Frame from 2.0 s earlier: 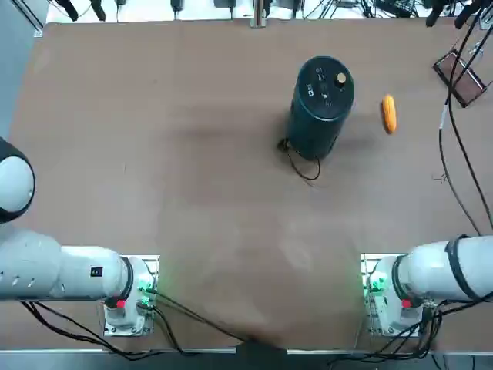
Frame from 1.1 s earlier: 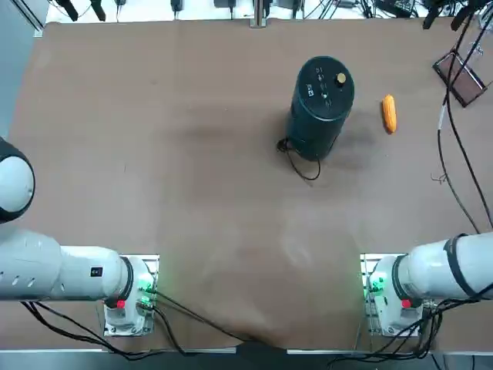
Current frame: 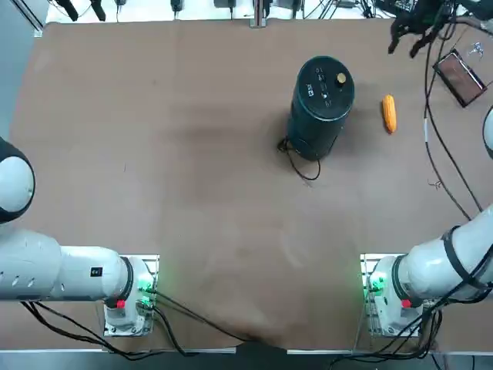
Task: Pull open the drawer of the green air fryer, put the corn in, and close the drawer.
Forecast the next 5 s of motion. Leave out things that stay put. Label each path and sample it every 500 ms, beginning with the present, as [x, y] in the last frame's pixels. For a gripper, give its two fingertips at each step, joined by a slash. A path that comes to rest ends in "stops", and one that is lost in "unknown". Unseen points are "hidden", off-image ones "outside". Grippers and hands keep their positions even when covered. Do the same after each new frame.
green air fryer drawer: [327, 123] [327, 123] [327, 123] [327, 123] [327, 123] [327, 123] [327, 123] [327, 123] [329, 122] [334, 119] [342, 115]
right gripper: [390, 52]/[411, 56] [371, 66]/[391, 79] [369, 73]/[384, 91] [363, 84]/[374, 103] [357, 87]/[366, 108] [351, 88]/[359, 110] [347, 90]/[355, 113] [346, 95]/[351, 114] [349, 101]/[353, 108] [354, 98]/[357, 105] [362, 92]/[366, 100]

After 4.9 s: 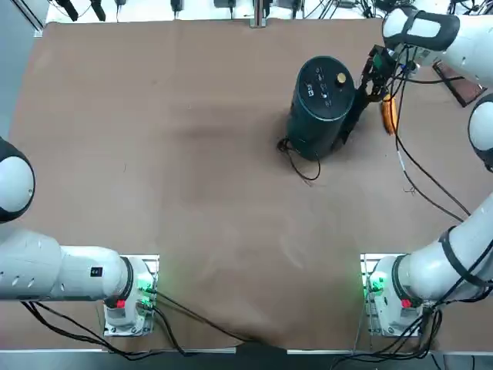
green air fryer drawer: [340, 116] [347, 113] stops
right gripper: [360, 92]/[364, 101] [367, 90]/[371, 99] [368, 90]/[373, 100] [369, 86]/[378, 103] [377, 74]/[391, 93] [391, 73]/[410, 84] [398, 81]/[418, 86] [399, 92]/[419, 93] [391, 96]/[409, 97] [384, 104]/[401, 105] [382, 106]/[397, 108]

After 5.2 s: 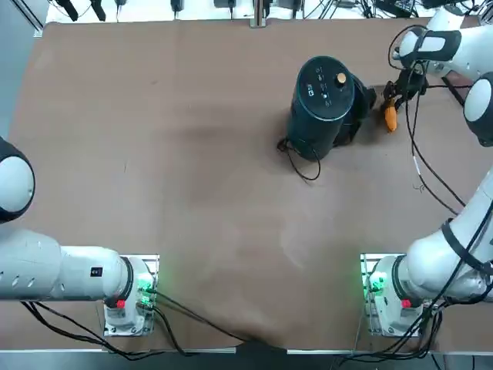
yellow corn cob: [391, 113] [387, 94] [375, 78] [360, 91] [358, 99] hidden hidden hidden [349, 116] stops
right gripper: [384, 106]/[397, 107] [381, 87]/[394, 87] [369, 70]/[382, 69] [355, 81]/[366, 83] [354, 83]/[366, 87] [361, 78]/[376, 86] [377, 71]/[395, 85] [382, 76]/[397, 94] [383, 83]/[395, 102] [378, 86]/[390, 104] [371, 89]/[381, 109]

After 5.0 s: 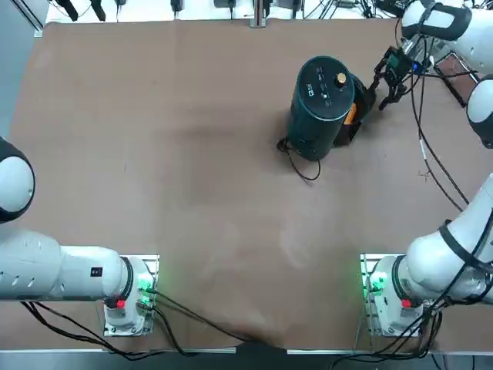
green air fryer drawer: [350, 111] [350, 111] [350, 111] [347, 111] [344, 113] [339, 116] [337, 117] stops
right gripper: [371, 89]/[381, 109] [370, 90]/[377, 110] [369, 92]/[375, 107] [367, 92]/[372, 103] [364, 92]/[369, 103] [360, 94]/[364, 106] [358, 96]/[362, 107] stops

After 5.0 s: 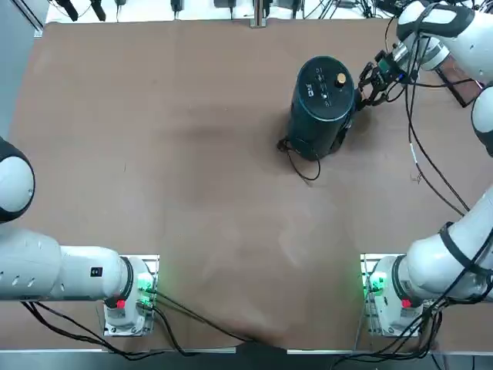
right gripper: [356, 96]/[359, 108] [357, 97]/[360, 109] [355, 100]/[358, 112] [354, 102]/[357, 113] [354, 101]/[357, 113] [354, 101]/[357, 112] [354, 100]/[357, 112] [351, 101]/[354, 112] [349, 101]/[352, 113] [347, 101]/[350, 113] [348, 91]/[352, 111]

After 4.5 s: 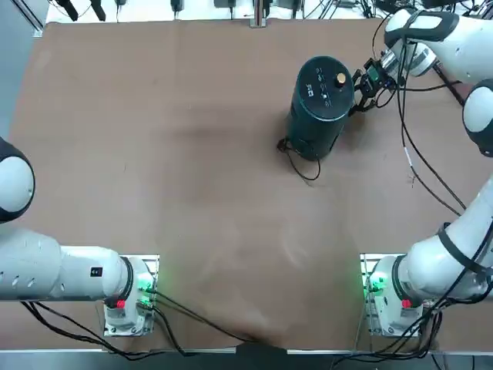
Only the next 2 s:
right gripper: [347, 101]/[350, 113] [348, 91]/[352, 111] [348, 81]/[354, 108] [364, 66]/[377, 87] [376, 55]/[394, 72]

